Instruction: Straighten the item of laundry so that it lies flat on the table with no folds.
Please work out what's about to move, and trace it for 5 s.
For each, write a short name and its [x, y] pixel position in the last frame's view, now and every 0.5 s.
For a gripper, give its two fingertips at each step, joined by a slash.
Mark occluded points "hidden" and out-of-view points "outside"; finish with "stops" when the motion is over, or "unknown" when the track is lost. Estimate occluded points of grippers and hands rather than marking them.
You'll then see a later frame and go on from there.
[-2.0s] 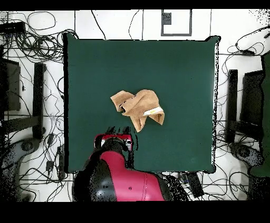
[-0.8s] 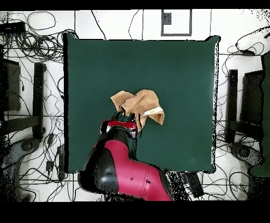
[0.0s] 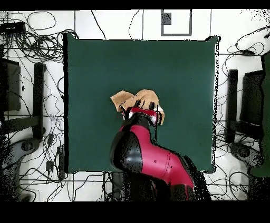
gripper: [143, 99]/[153, 101] [133, 89]/[143, 91] [127, 91]/[136, 93] [117, 96]/[126, 99] [111, 105]/[119, 107] [117, 107]/[125, 108] [127, 101]/[135, 102] [137, 92]/[146, 93] [148, 92]/[156, 93] [136, 90]/[144, 92] [123, 91]/[131, 92]

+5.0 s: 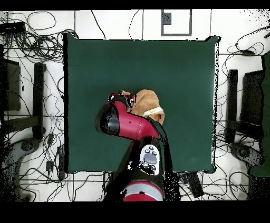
gripper: [124, 91]/[132, 92] [120, 94]/[129, 95] [117, 99]/[126, 100] [117, 103]/[126, 104] [118, 113]/[125, 113] [124, 115]/[132, 114] [137, 108]/[145, 108] [142, 99]/[149, 100] [145, 97]/[153, 98] [129, 91]/[137, 92] [126, 91]/[134, 92]

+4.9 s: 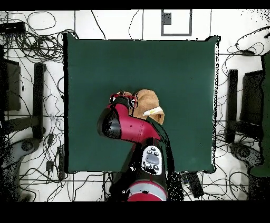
gripper: [126, 91]/[134, 92] [129, 93]/[137, 94] [126, 96]/[135, 96] [124, 98]/[133, 98] [122, 100]/[131, 100] [120, 102]/[129, 102] [115, 105]/[123, 104] [110, 110]/[118, 109] [118, 113]/[126, 112] [131, 113]/[139, 112] [138, 107]/[147, 107]

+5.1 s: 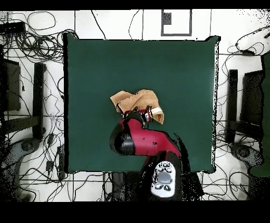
gripper: [140, 106]/[149, 106] [137, 103]/[145, 103] [129, 102]/[138, 102] [126, 105]/[135, 105] [126, 108]/[135, 108] [125, 111]/[133, 111] [121, 113]/[129, 113] [116, 114]/[124, 113] [111, 115]/[119, 114] [113, 111]/[121, 110] [118, 109]/[126, 108]

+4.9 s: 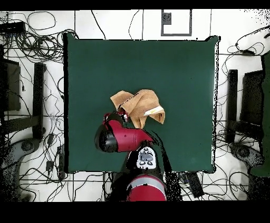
tan towel: [140, 106] [140, 106] [141, 105] [142, 103] [144, 103] [144, 105] [141, 108] [135, 112] [129, 116] [125, 119] [123, 118]
gripper: [117, 110]/[125, 109] [120, 109]/[128, 108] [123, 108]/[131, 107] [130, 103]/[130, 103] [133, 101]/[133, 101] [137, 109]/[137, 109] [130, 112]/[130, 112] [120, 118]/[120, 118] [113, 125]/[113, 125] [110, 126]/[110, 126] [108, 124]/[108, 124]

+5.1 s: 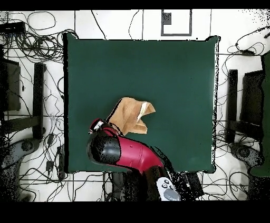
tan towel: [122, 118] [117, 113] [113, 106] [121, 99] [123, 98] [122, 99] [121, 105] [121, 112] [121, 120] [121, 126] [119, 130]
gripper: [107, 123]/[107, 123] [102, 113]/[102, 113] [97, 103]/[97, 103] [113, 93]/[113, 93] [117, 95]/[117, 95] [117, 94]/[117, 94] [113, 105]/[113, 105] [112, 120]/[112, 120] [114, 133]/[114, 133] [113, 139]/[113, 139] [111, 144]/[111, 144]

